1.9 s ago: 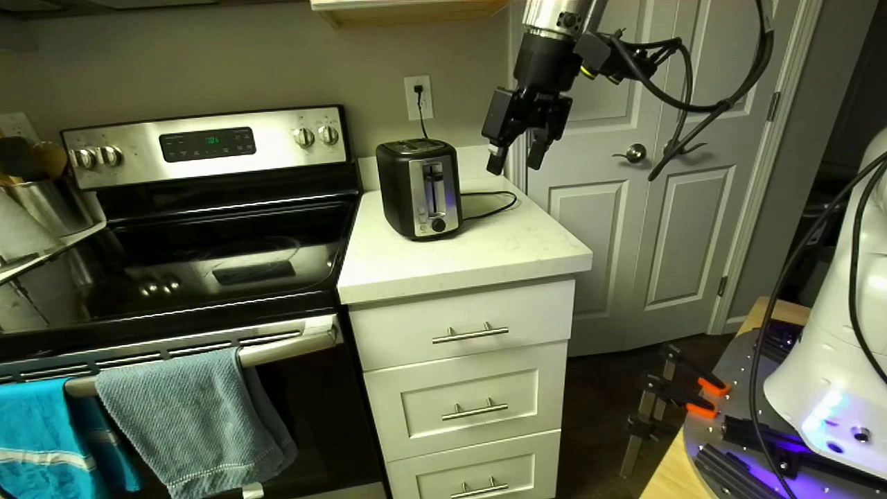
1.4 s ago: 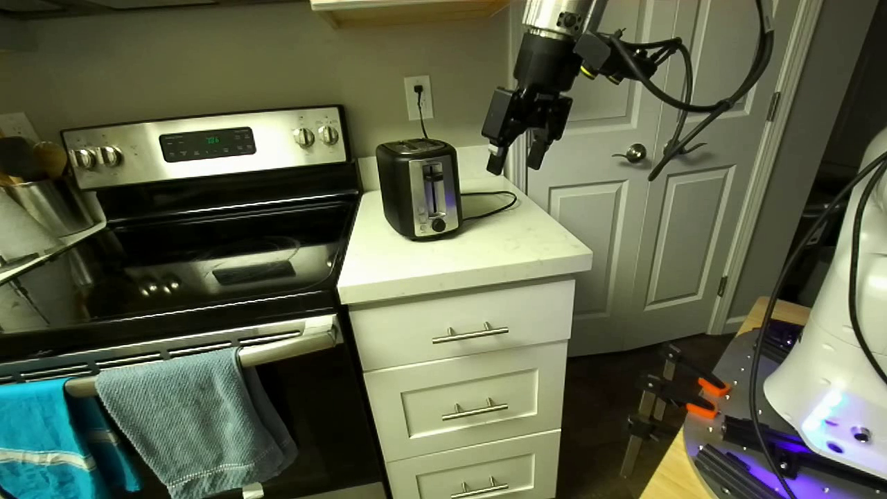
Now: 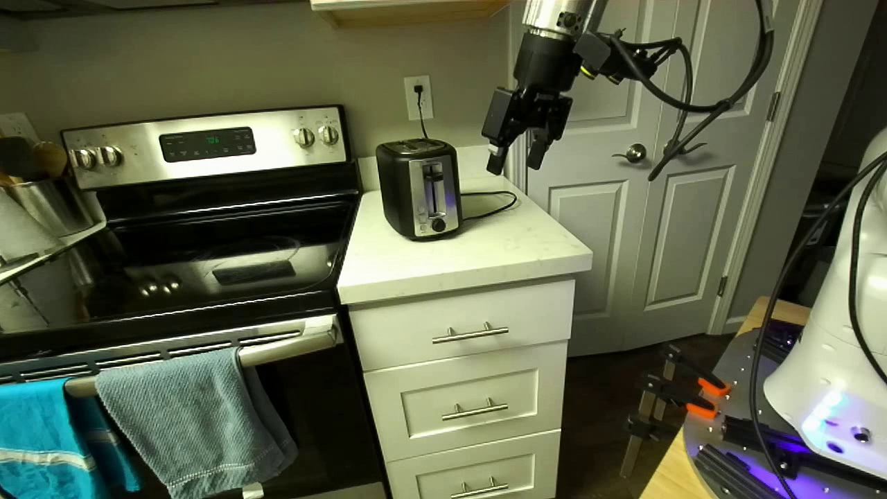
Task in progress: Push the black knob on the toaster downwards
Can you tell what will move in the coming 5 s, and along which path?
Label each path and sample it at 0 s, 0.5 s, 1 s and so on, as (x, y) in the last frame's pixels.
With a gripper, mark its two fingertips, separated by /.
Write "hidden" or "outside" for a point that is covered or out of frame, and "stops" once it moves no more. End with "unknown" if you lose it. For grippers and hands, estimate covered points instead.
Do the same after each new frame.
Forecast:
gripper: (532, 168)/(495, 172) (532, 168)/(495, 172) (530, 166)/(493, 172) (493, 158)/(448, 167) (488, 159)/(438, 168) (498, 164)/(450, 172) (508, 165)/(464, 171) (482, 156)/(448, 160) (463, 162)/(450, 164) (444, 166)/(443, 166) (439, 167)/(438, 168)

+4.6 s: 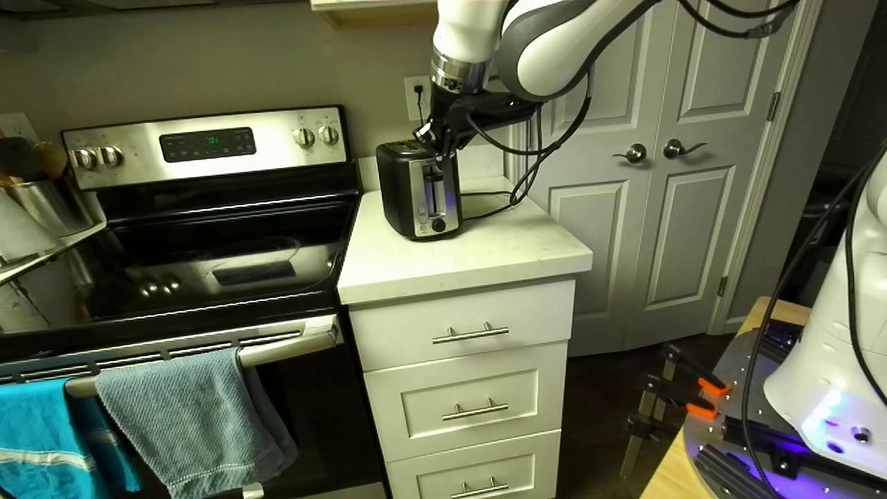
black toaster lever knob: (434, 176) (434, 176) (434, 179) (434, 180) (434, 185) (435, 194) (435, 201) (435, 205) stops
gripper: (442, 166)/(442, 166) (438, 169)/(438, 169) (436, 178)/(435, 178) (435, 175)/(435, 175) (436, 181)/(436, 182) (432, 193)/(432, 193) (433, 199)/(432, 200) stops

